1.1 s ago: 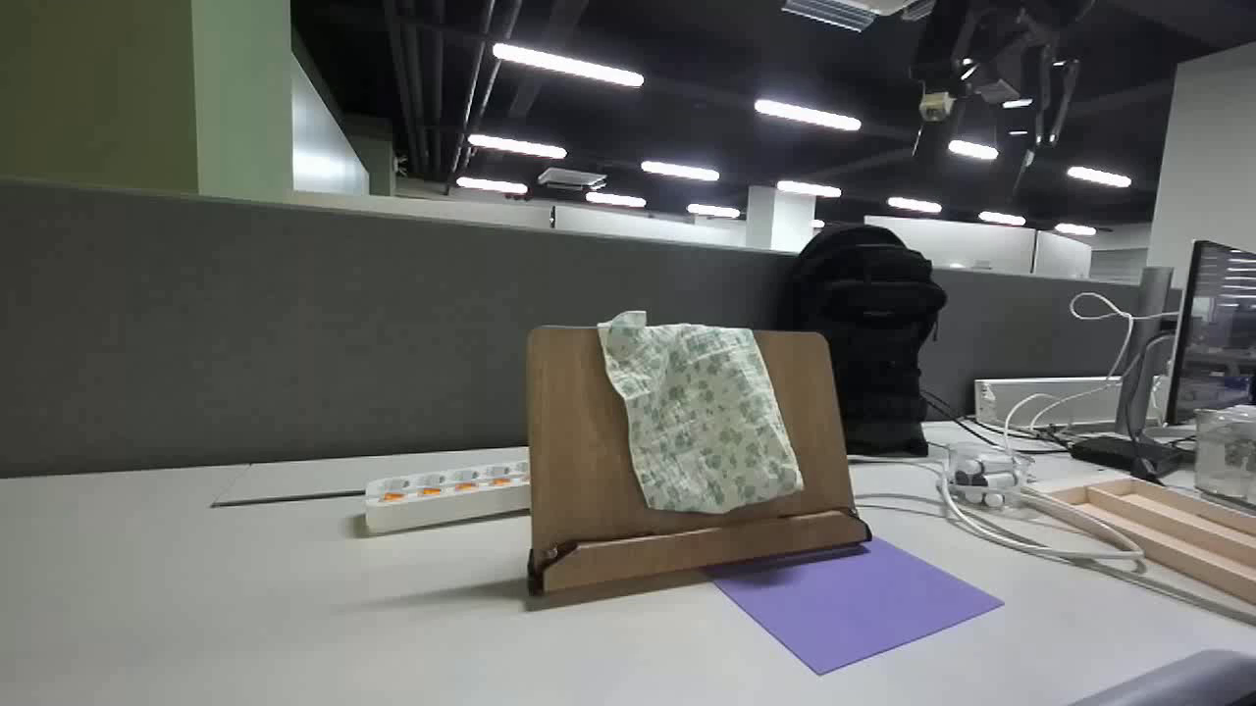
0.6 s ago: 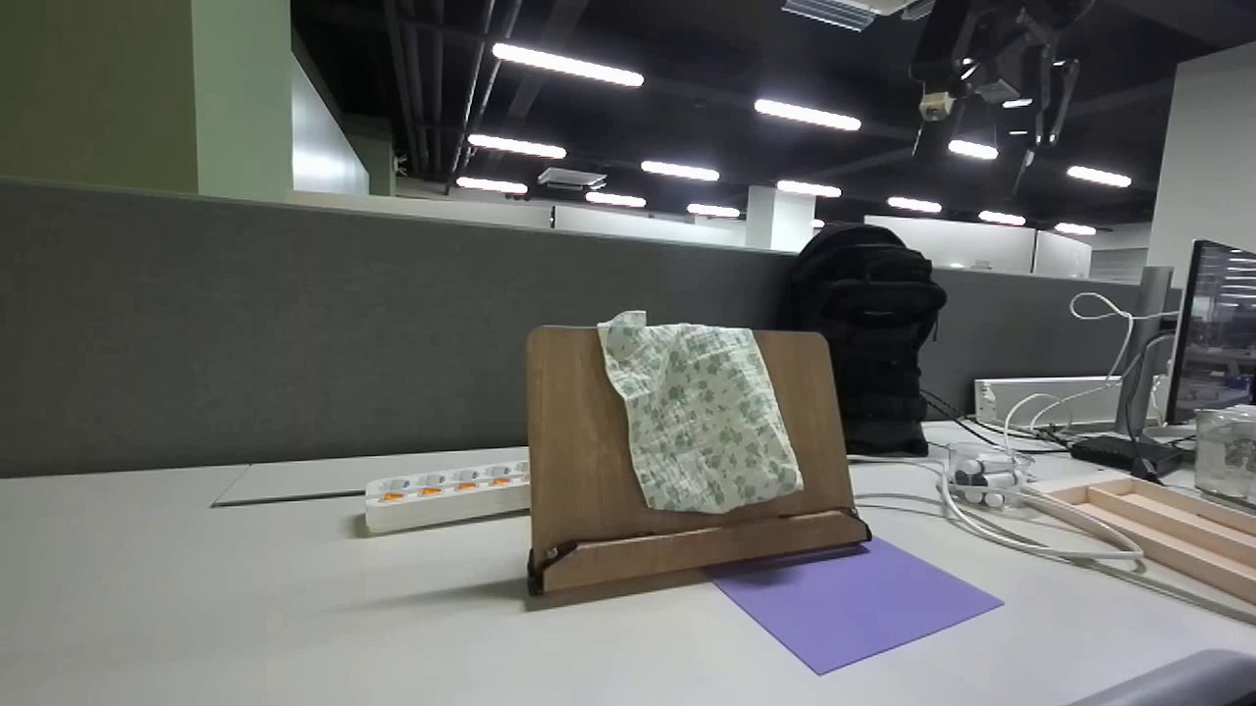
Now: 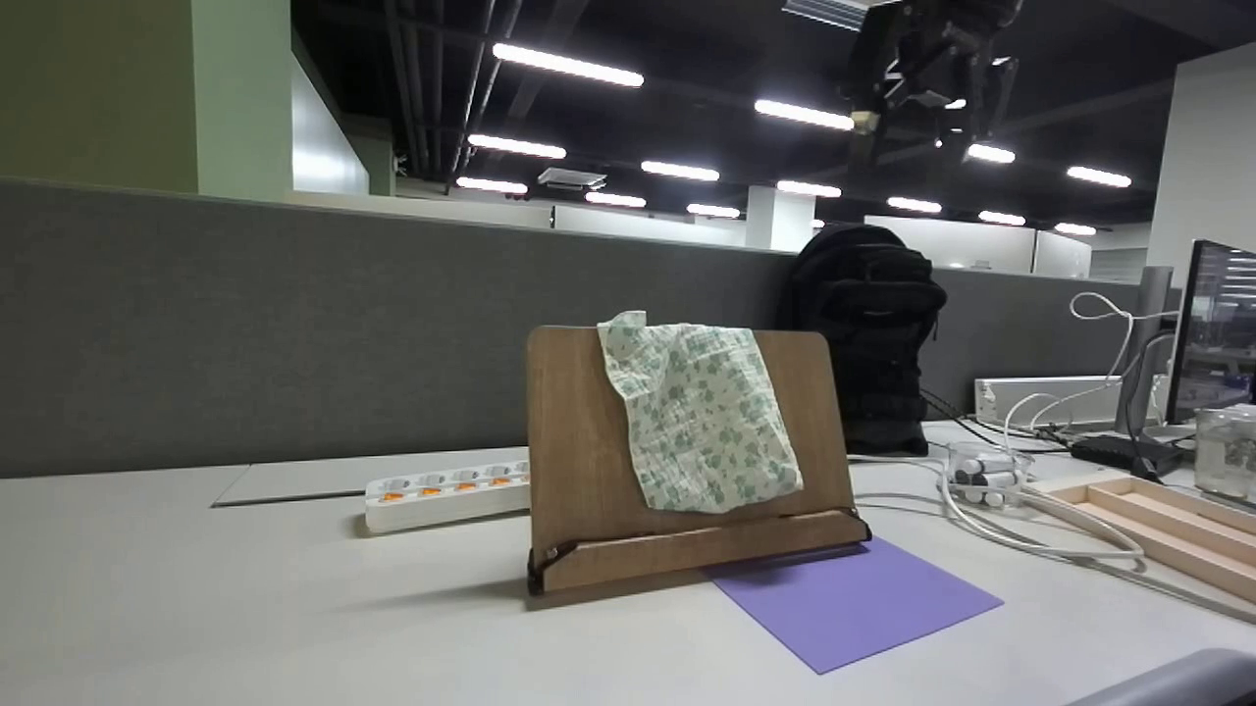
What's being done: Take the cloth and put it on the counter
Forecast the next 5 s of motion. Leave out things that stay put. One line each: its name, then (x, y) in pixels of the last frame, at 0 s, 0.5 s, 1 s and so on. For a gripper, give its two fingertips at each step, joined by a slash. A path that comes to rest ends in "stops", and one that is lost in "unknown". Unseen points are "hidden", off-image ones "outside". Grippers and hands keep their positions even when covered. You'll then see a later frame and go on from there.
green floral cloth: (703, 414) (703, 414) (703, 414) (703, 414) (703, 414) (703, 414) (705, 415) (710, 397) (737, 368) (806, 393) (832, 498)
black two-finger gripper: (871, 161)/(966, 161) (758, 205)/(848, 212) (674, 246)/(762, 258) (636, 280)/(724, 290) (615, 300)/(693, 308) (620, 323)/(667, 328) (635, 319)/(648, 321) (667, 256)/(673, 258) (768, 179)/(775, 180) (866, 191)/(876, 191) (879, 255)/(889, 255)

